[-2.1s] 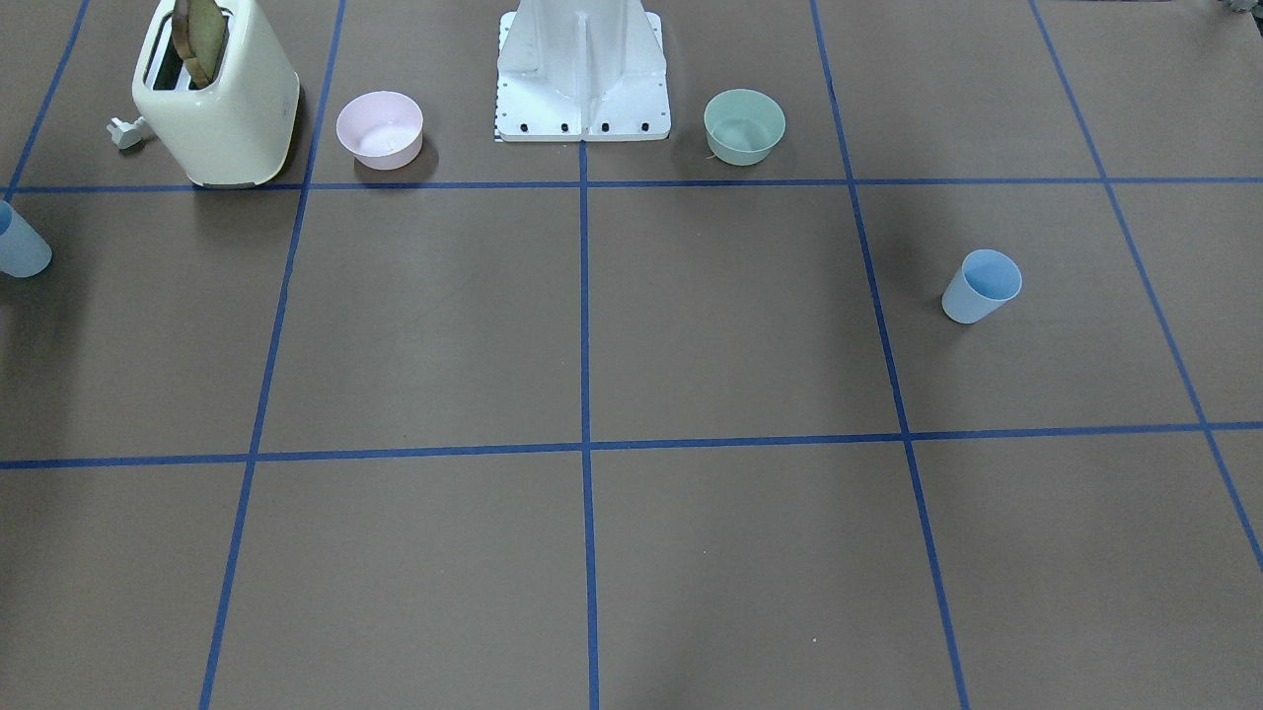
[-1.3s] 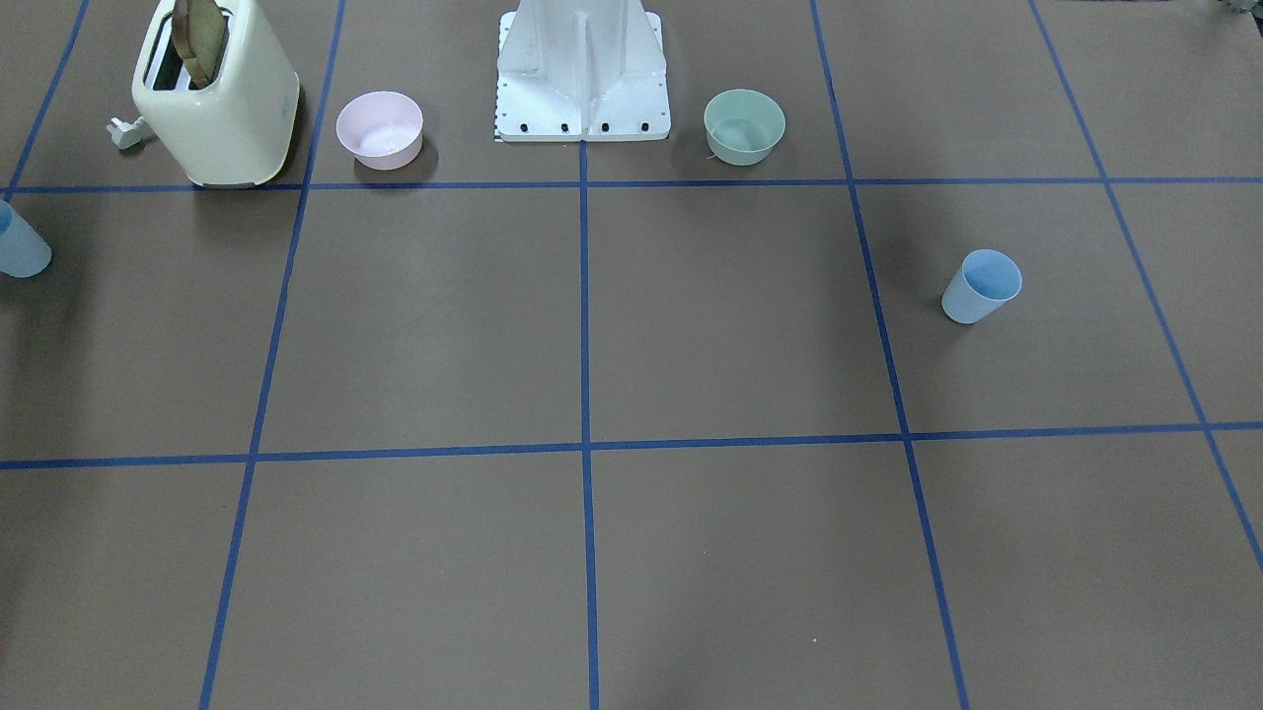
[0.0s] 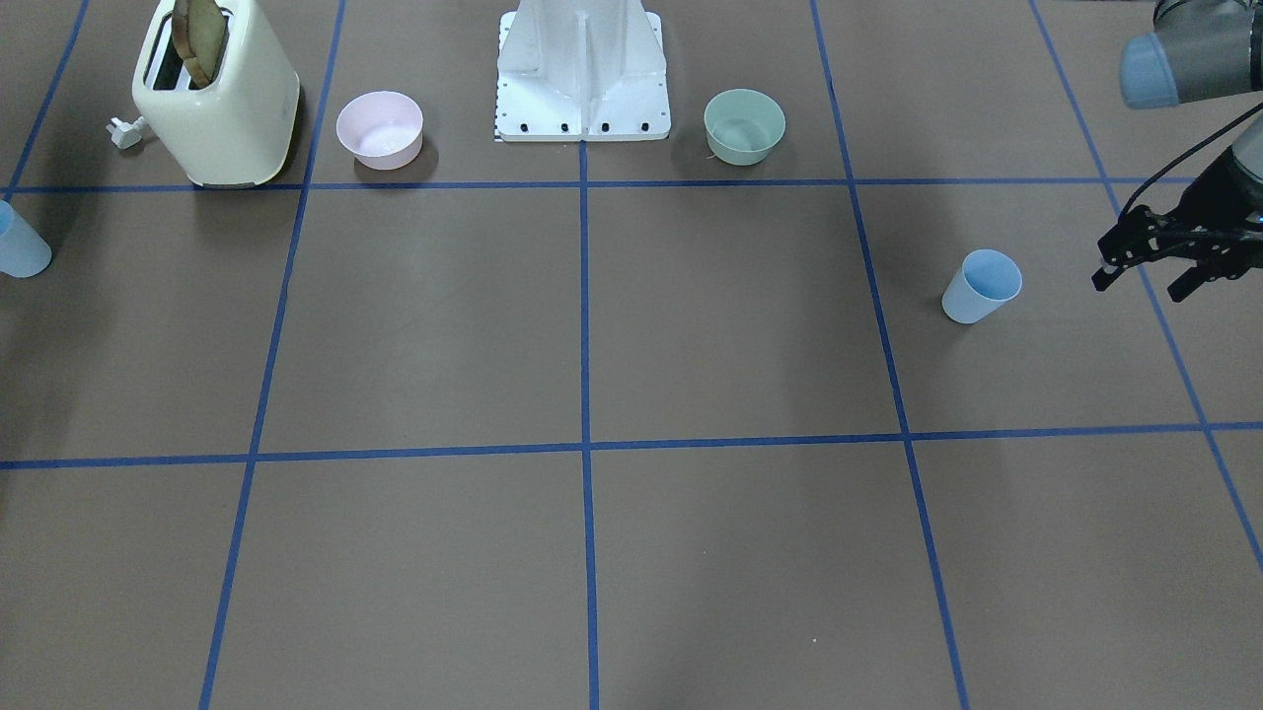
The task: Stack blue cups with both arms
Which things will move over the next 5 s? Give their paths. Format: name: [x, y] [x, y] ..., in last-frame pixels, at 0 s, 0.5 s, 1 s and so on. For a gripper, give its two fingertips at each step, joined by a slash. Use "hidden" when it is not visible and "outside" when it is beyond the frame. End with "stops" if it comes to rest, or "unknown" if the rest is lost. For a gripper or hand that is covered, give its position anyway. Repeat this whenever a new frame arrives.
light blue cup: [981, 286] [981, 286] [981, 286] [980, 285] [980, 285] [979, 284] [931, 277] [862, 267] [823, 269] [794, 275] [769, 286]
robot's left gripper: [1174, 300]/[1102, 289] [1103, 280]/[1037, 269] [1056, 278]/[993, 266] [1040, 287]/[984, 277] [1018, 292]/[993, 287] [999, 287]/[998, 287] [952, 274]/[950, 273] [886, 270]/[884, 270] [850, 271]/[848, 271] [827, 277]/[825, 277] [818, 280]/[816, 280]

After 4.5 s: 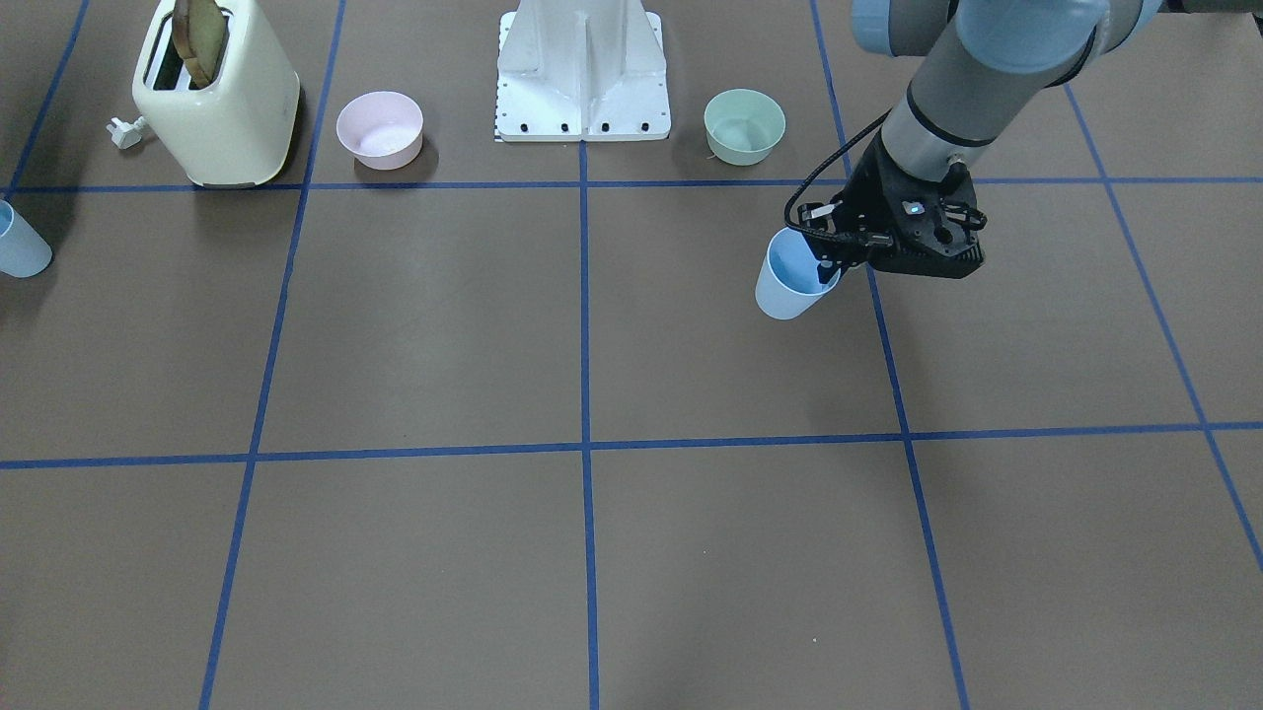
light blue cup: [795, 274] [771, 285] [746, 296] [704, 301] [661, 311] [619, 320] [592, 325] stops
light blue cup: [12, 239] [11, 243] [10, 247] [10, 256] [7, 289] [4, 323] [4, 344] [8, 346] [22, 350] [62, 354] [267, 337]
robot's left gripper: [828, 277]/[826, 277] [819, 280]/[817, 280] [778, 299]/[775, 299] [710, 311]/[708, 311] [655, 335]/[653, 335] [630, 331]/[627, 331] [622, 325]/[620, 324] [618, 324]/[613, 323] [641, 328]/[591, 319] [698, 326]/[625, 308] [898, 365]/[819, 338]
robot's right gripper: outside outside outside outside outside outside outside outside outside [5, 354]/[0, 354] [231, 342]/[227, 342]

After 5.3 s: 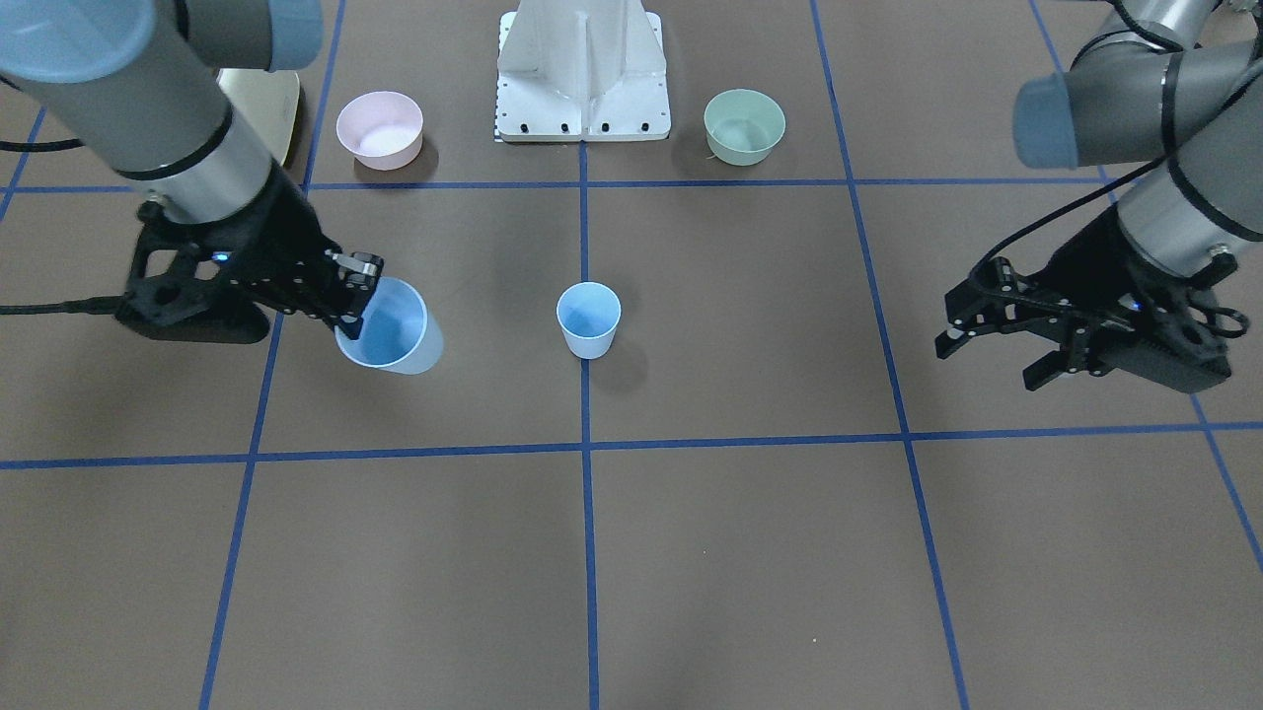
light blue cup: [391, 327] [474, 320] [557, 313] [598, 310] [595, 308] [594, 302] [594, 295] stops
robot's left gripper: [1025, 381]/[944, 351] [1203, 391]/[1119, 359] outside/[1184, 361] outside/[1199, 367] stops
robot's right gripper: [360, 323]/[356, 322] [492, 306]/[489, 306] [557, 306]/[554, 306] [580, 302]/[577, 301] [569, 305]/[566, 304] [569, 300]/[566, 300] [567, 292]/[564, 291] [569, 293]/[566, 293] [561, 296]/[558, 296] [563, 290]/[559, 290] [569, 285]/[562, 285]

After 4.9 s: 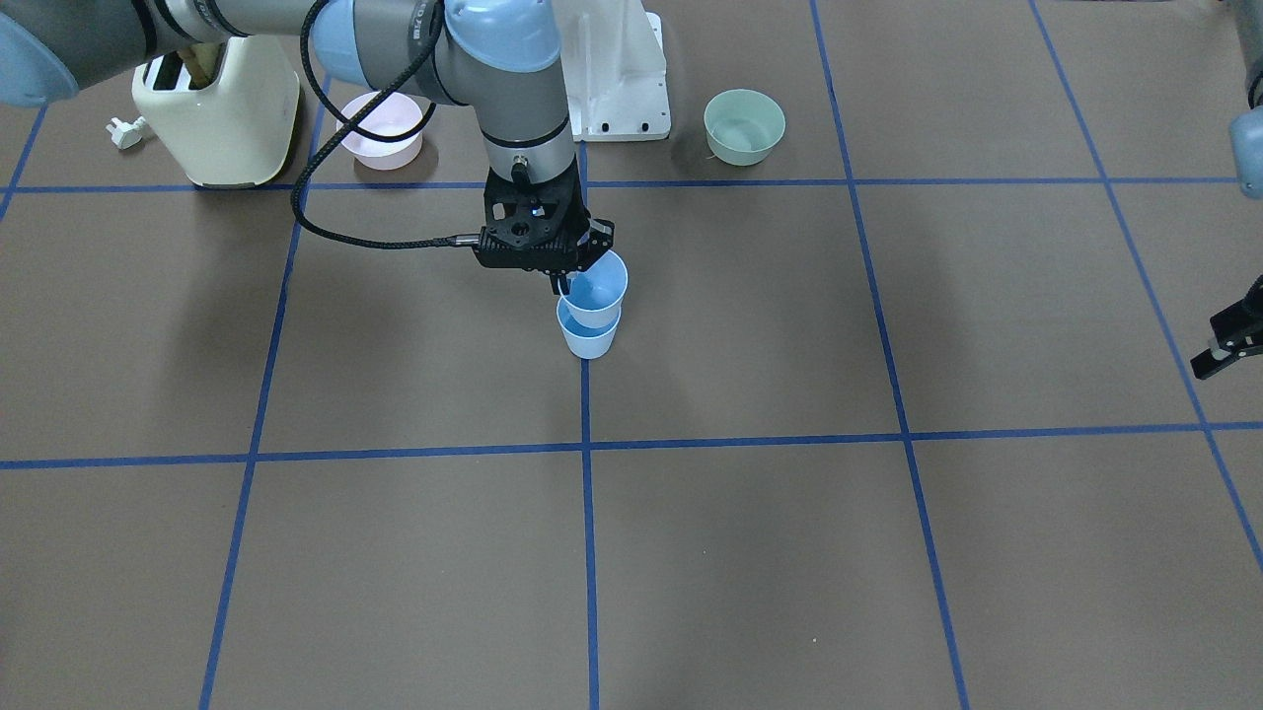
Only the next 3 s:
robot's left gripper: outside/[1200, 373] outside/[1200, 374] outside/[1200, 374] outside/[1214, 363] outside outside outside
robot's right gripper: [567, 285]/[563, 285] [587, 283]/[535, 283] [516, 308]/[433, 313] [225, 371]/[124, 384] outside outside outside

